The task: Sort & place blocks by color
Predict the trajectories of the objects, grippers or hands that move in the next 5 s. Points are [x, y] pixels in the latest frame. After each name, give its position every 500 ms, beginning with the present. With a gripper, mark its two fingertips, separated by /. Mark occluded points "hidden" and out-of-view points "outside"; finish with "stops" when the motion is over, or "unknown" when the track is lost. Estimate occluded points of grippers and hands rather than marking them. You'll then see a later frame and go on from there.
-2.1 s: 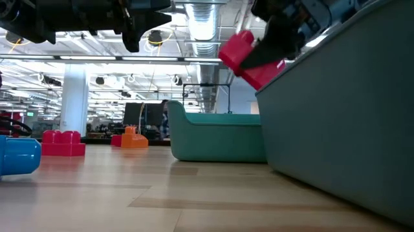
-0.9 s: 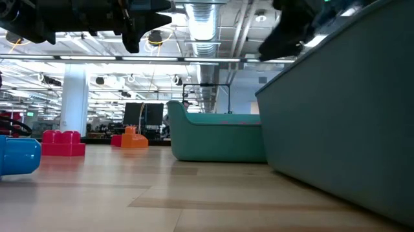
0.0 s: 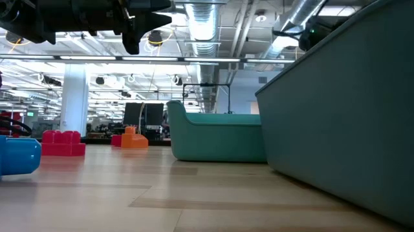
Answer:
robot's left gripper: [172, 17]/[171, 4] [171, 18]/[171, 6] [169, 7]/outside [169, 8]/outside [169, 8]/outside [169, 9]/outside [169, 9]/outside [170, 13]/[170, 0] [162, 69]/[169, 61] [132, 104]/[151, 100] [129, 132]/[149, 131]
robot's right gripper: [302, 117]/[316, 117] [307, 132]/[322, 133] [302, 151]/[314, 151] [302, 139]/[308, 140] [277, 100]/[282, 103] [255, 90]/[259, 95] [244, 94]/[249, 100] [247, 71]/[256, 86] [277, 59]/[281, 76] [281, 52]/[283, 68] [280, 50]/[283, 67]

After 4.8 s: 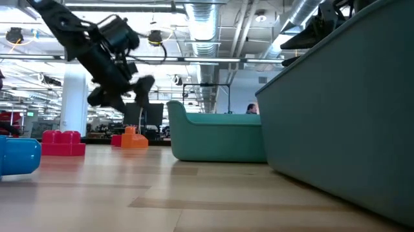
orange block: [134, 139] [137, 139] [172, 93] [206, 77] [226, 93] hidden hidden hidden hidden hidden hidden
small red block: [122, 140] [122, 140] [122, 140] [122, 140] [122, 140] [122, 140] [122, 140] [127, 140] [137, 140] [140, 141] [141, 139]
robot's left gripper: [131, 115]/[150, 113] [132, 147]/[148, 148] [164, 103]/[169, 102] [204, 88]/[208, 86] [210, 97]/[224, 97] [154, 97]/[166, 102] [125, 123]/[138, 126] [118, 142]/[131, 144] [122, 144]/[132, 147] [125, 126]/[132, 130] [135, 135]/[144, 140]

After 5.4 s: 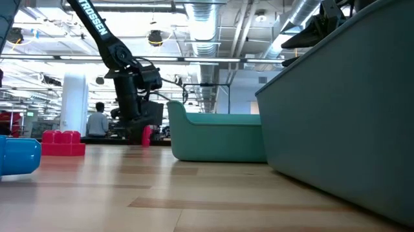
small red block: [144, 136] [151, 136] [151, 136] [151, 136] [152, 135] [186, 75] [216, 66] hidden hidden hidden hidden
robot's left gripper: [136, 141]/[140, 144] [139, 142]/[139, 142] [151, 104]/[156, 105] [143, 132]/[159, 136] [152, 136]/[158, 137] [190, 78]/[195, 75] [222, 54]/[229, 48] [229, 67]/[243, 56] [215, 34]/[225, 18] [205, 45]/[210, 28] [205, 50]/[210, 33]
robot's right gripper: [281, 51]/[283, 69] [282, 51]/[283, 69] [281, 50]/[283, 68] [281, 50]/[283, 68] [281, 50]/[283, 68] [281, 50]/[283, 69] [285, 23]/[283, 45] [286, 26]/[285, 47] [290, 82]/[303, 89] [292, 116]/[307, 118] [287, 142]/[302, 144]

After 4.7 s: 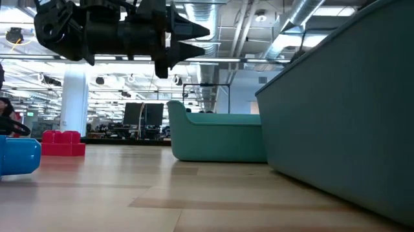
robot's right gripper: [291, 130]/[307, 132] [289, 147]/[303, 147] [287, 131]/[301, 132] [297, 145]/[313, 145] [296, 151]/[308, 152] [303, 126]/[303, 126] [291, 91]/[291, 91] [299, 40]/[299, 40] [309, 26]/[309, 26] [317, 13]/[317, 13] outside/[357, 3]

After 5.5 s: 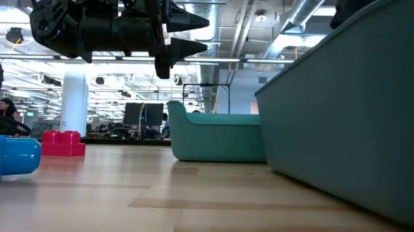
robot's left gripper: [208, 45]/[210, 24] [207, 45]/[210, 24] [208, 45]/[210, 24] [209, 43]/[212, 22] [210, 39]/[210, 15] [197, 24]/outside [178, 15]/outside [178, 20]/outside [180, 18]/outside [180, 18]/outside [180, 16]/outside
robot's right gripper: outside/[342, 34] outside/[341, 37] outside/[338, 38] outside/[341, 42] [336, 11]/[322, 53] [298, 25]/[300, 52] outside/[295, 17] outside/[303, 27] outside outside outside

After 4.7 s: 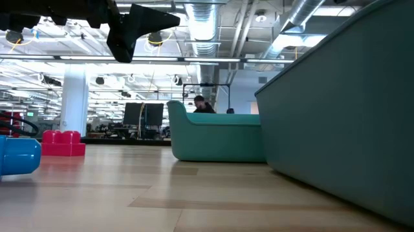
large red block: [63, 144] [63, 144] [63, 144] [63, 144] [63, 144] [63, 144] [63, 144] [63, 144] [63, 144] [69, 140] [85, 124]
robot's left gripper: [180, 18]/outside [180, 16]/outside [180, 15]/outside [179, 6]/outside outside [108, 48]/[102, 27] [87, 103]/[81, 96] [85, 127]/[80, 128] [83, 135]/[78, 137] [84, 142]/[82, 145] [103, 118]/[104, 118]

